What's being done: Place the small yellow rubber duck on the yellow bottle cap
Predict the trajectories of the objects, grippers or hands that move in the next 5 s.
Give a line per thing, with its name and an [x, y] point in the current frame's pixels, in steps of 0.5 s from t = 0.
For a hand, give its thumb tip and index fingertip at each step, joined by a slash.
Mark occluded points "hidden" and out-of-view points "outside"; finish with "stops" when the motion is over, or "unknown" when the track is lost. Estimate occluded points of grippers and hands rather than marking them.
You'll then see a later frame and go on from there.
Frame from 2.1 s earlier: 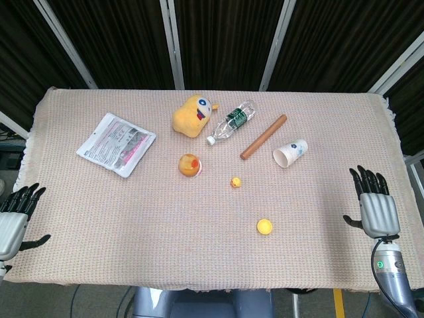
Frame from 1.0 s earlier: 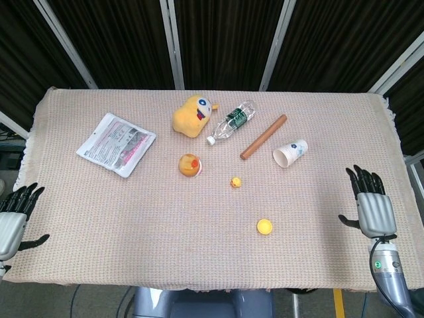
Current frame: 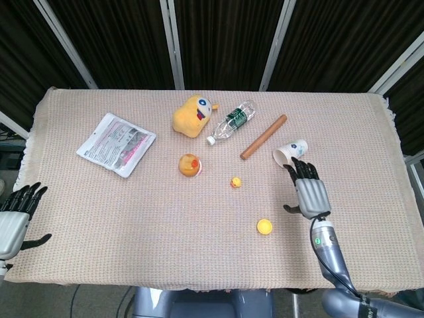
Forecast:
small yellow rubber duck: [236, 182] [236, 182] [236, 182] [236, 182] [236, 182] [236, 183] [239, 182] [251, 187] [267, 201] [272, 212] [268, 218]
left robot hand: [52, 234]/[47, 187] [54, 235]/[51, 187] [56, 235]/[54, 187] [58, 236]/[56, 188] [60, 236]/[58, 188] [61, 236]/[59, 189] [61, 237]/[60, 189] [59, 237]/[58, 189] stops
right robot hand: [284, 205]/[284, 165] [254, 201]/[252, 170] [243, 194]/[241, 168] [235, 191]/[232, 168] [234, 189]/[232, 172] [235, 189]/[234, 177] [238, 188]/[238, 176] [249, 193]/[250, 182] [265, 207]/[266, 195] [270, 218]/[272, 206] [266, 224]/[268, 212]

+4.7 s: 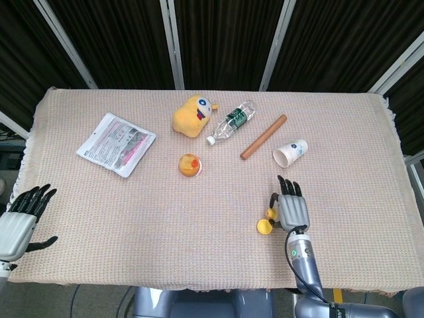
small yellow rubber duck: [271, 214] [266, 220] [260, 225] [254, 227] [255, 225] [260, 224] [262, 226] [264, 226] stops
right robot hand: [270, 220]/[271, 208] [264, 227]/[265, 214] [258, 232]/[260, 220] [252, 234]/[254, 221] [253, 232]/[254, 219] [258, 231]/[260, 218] [260, 232]/[261, 220] [263, 231]/[264, 219] [266, 234]/[265, 217] [280, 227]/[278, 194] [302, 219]/[300, 172]

